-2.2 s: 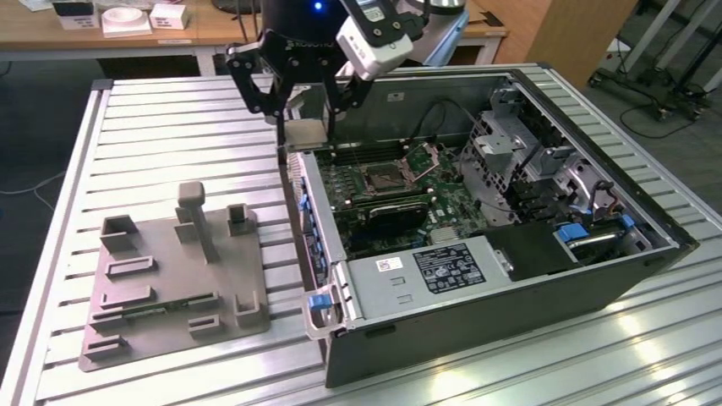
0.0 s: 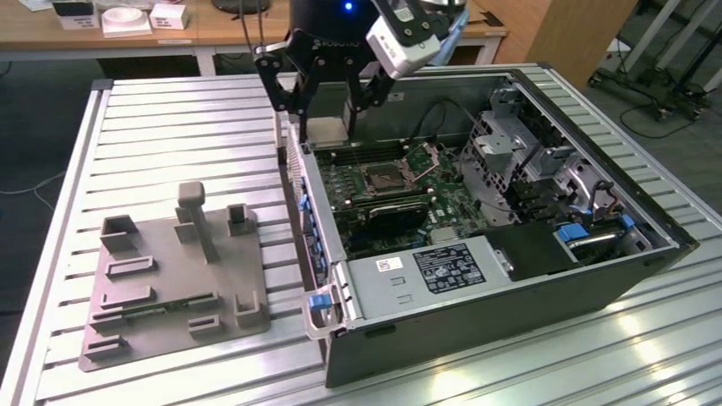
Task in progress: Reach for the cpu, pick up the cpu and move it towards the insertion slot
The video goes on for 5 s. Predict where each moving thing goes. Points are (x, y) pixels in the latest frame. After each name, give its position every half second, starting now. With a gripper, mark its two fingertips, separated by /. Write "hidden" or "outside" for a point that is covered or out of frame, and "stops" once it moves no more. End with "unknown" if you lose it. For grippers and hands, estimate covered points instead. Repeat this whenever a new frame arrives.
square silver cpu: (326, 131) (334, 131) (343, 130) (352, 130) (364, 129) (373, 128) (380, 128) (381, 127) (381, 127) (379, 124) (377, 121)
gripper: (349, 135)/(310, 137) (356, 134)/(317, 137) (363, 134)/(325, 136) (373, 133)/(335, 135) (384, 133)/(347, 135) (393, 132)/(357, 135) (399, 132)/(363, 134) (399, 132)/(363, 134) (399, 132)/(363, 134) (397, 128)/(361, 131) (394, 123)/(359, 125)

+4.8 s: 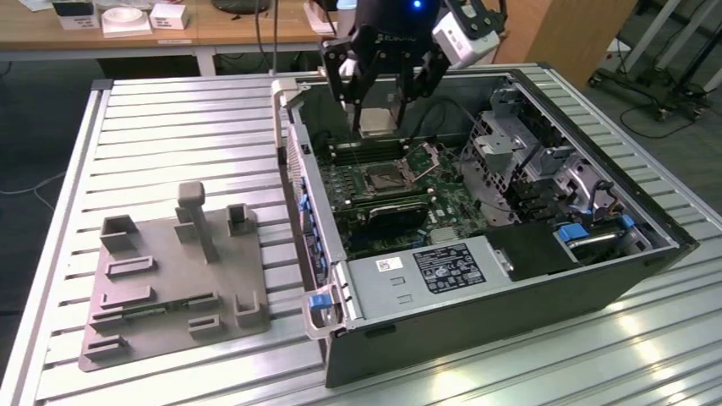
square silver cpu: (377, 122) (378, 120) (380, 118) (384, 118) (387, 118) (391, 118) (393, 116) (395, 111) (396, 105) (397, 99) (397, 96)
gripper: (395, 125)/(360, 127) (394, 121)/(359, 123) (402, 122)/(368, 124) (407, 122)/(373, 124) (408, 123)/(374, 125) (408, 123)/(374, 125) (409, 120)/(376, 122) (411, 114)/(379, 116) (414, 109)/(382, 111) (413, 103)/(383, 104) (412, 98)/(382, 99)

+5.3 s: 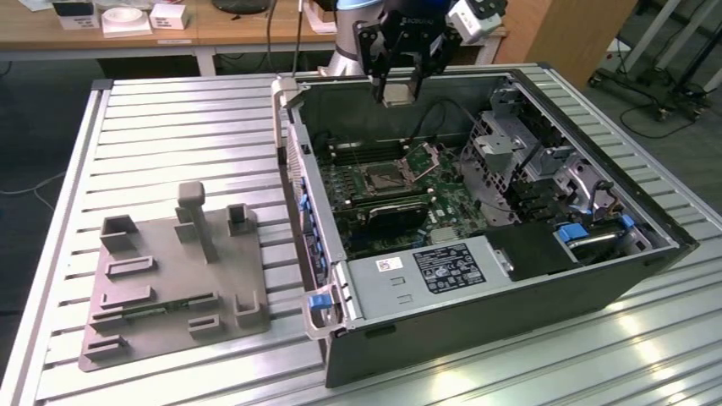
square silver cpu: (397, 95) (399, 94) (401, 94) (403, 93) (405, 93) (406, 91) (404, 87) (402, 83) stops
gripper: (412, 98)/(382, 99) (412, 98)/(382, 99) (412, 98)/(382, 99) (413, 98)/(384, 99) (418, 97)/(389, 98) (421, 96)/(392, 97) (417, 90)/(389, 91) stops

